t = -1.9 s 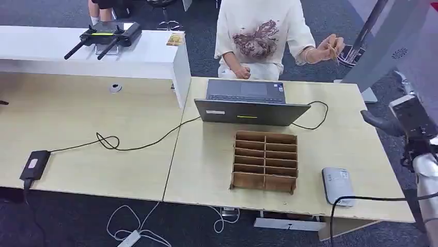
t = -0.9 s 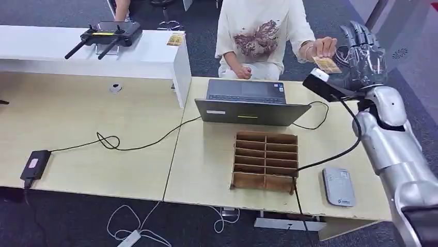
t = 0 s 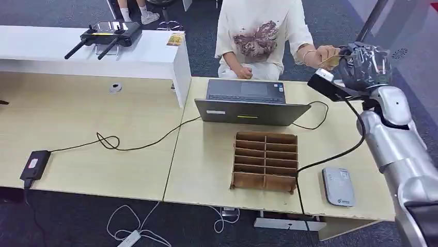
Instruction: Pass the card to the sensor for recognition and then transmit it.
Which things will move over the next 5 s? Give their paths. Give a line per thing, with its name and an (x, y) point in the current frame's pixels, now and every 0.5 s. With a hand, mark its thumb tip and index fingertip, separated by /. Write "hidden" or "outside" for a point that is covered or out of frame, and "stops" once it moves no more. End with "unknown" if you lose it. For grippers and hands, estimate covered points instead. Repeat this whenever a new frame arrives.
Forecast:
yellow printed card: (331, 61) (332, 63) (334, 66) (334, 64) (340, 62) (357, 74) (377, 106) (387, 131) (384, 146) (381, 161) (369, 166)
robot hand: (340, 61)/(339, 52) (342, 63)/(342, 54) (344, 66)/(344, 57) (346, 63)/(349, 54) (352, 62)/(356, 52) (368, 77)/(373, 68) (388, 109)/(393, 103) (398, 135)/(404, 128) (396, 149)/(400, 143) (393, 163)/(397, 157) (382, 168)/(384, 161)
human hand on the left: (250, 69)/(251, 74) (252, 69)/(253, 75) (255, 70)/(255, 75) (253, 75)/(253, 79) (253, 78)/(252, 81) stops
human hand on the right: (322, 62)/(325, 56) (310, 71)/(314, 70) (296, 81)/(300, 87) stops

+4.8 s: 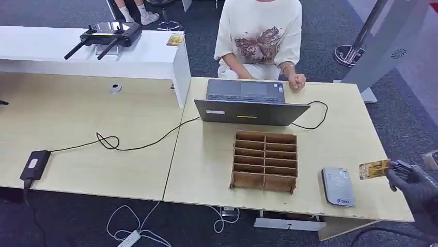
yellow printed card: (375, 169) (361, 162) (354, 163) (352, 169) (350, 175) (349, 179) (348, 183) (347, 184) (346, 185) (339, 184) (339, 177)
robot hand: (388, 171)/(390, 164) (372, 164)/(374, 158) (365, 164)/(368, 157) (363, 169)/(364, 162) (361, 174)/(362, 167) (360, 177)/(360, 170) (358, 180)/(359, 173) (356, 180)/(357, 174) (354, 181)/(355, 175) (347, 179)/(347, 173) (348, 175)/(348, 167)

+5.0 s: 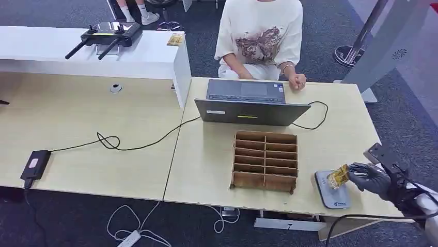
yellow printed card: (339, 177) (354, 159) (354, 130) (356, 84) (349, 48) (338, 25) (328, 21) (321, 26) (321, 31) (318, 41) (302, 81)
robot hand: (348, 175)/(348, 167) (365, 158)/(365, 151) (366, 131)/(369, 123) (369, 85)/(373, 76) (363, 47)/(367, 37) (348, 22)/(352, 13) (335, 18)/(338, 9) (327, 23)/(327, 12) (326, 29)/(323, 14) (332, 42)/(327, 10) (350, 49)/(355, 6)
human hand on the right: (296, 81)/(299, 87) (296, 81)/(299, 87) (296, 81)/(299, 87) (296, 81)/(299, 87) (296, 81)/(299, 87) (296, 81)/(299, 87) (301, 68)/(305, 72) (309, 46)/(314, 46) (314, 40)/(320, 38) (312, 47)/(317, 48) (301, 79)/(306, 84)

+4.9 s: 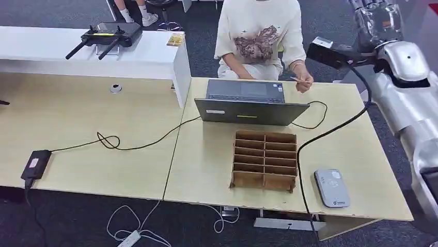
robot hand: (348, 46)/(350, 0) (358, 59)/(373, 28) (369, 72)/(395, 57) (405, 145)/(423, 133) (381, 181)/(417, 161) (339, 203)/(390, 172) (303, 198)/(326, 161) (301, 189)/(315, 151) (295, 189)/(305, 149) (294, 188)/(301, 149) (287, 186)/(290, 149)

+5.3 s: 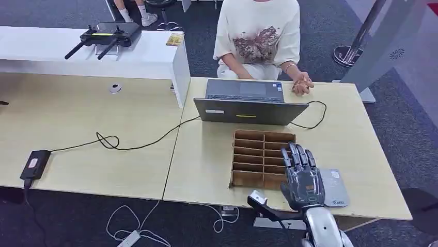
robot hand: (283, 184)/(283, 149) (283, 184)/(283, 151) (287, 183)/(287, 158) (291, 181)/(296, 162) (292, 182)/(294, 164) (287, 182)/(288, 165) (281, 181)/(281, 165) (281, 180)/(282, 165) (282, 178)/(282, 168) stops

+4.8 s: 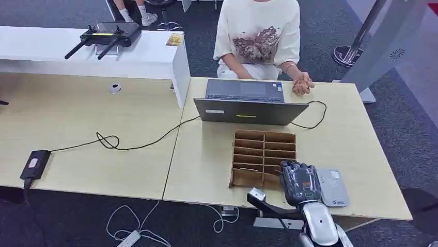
beige card: (285, 174) (284, 173) (285, 178) (292, 177) (297, 167) (296, 151) (295, 133) (292, 121) (289, 114) (288, 106) (288, 85)
robot hand: (281, 175)/(283, 169) (281, 175)/(282, 169) (282, 179)/(284, 173) (289, 179)/(289, 173) (294, 171)/(294, 164) (294, 155)/(294, 148) (292, 137)/(292, 132) (289, 126)/(289, 120) (286, 121)/(286, 113) (284, 112)/(284, 104) (283, 90)/(282, 82)
human hand on the left: (252, 78)/(251, 82) (252, 78)/(251, 82) (252, 78)/(251, 82) (252, 78)/(251, 82) (252, 78)/(251, 82) (252, 78)/(251, 82) (252, 75)/(252, 79) (253, 68)/(255, 73) stops

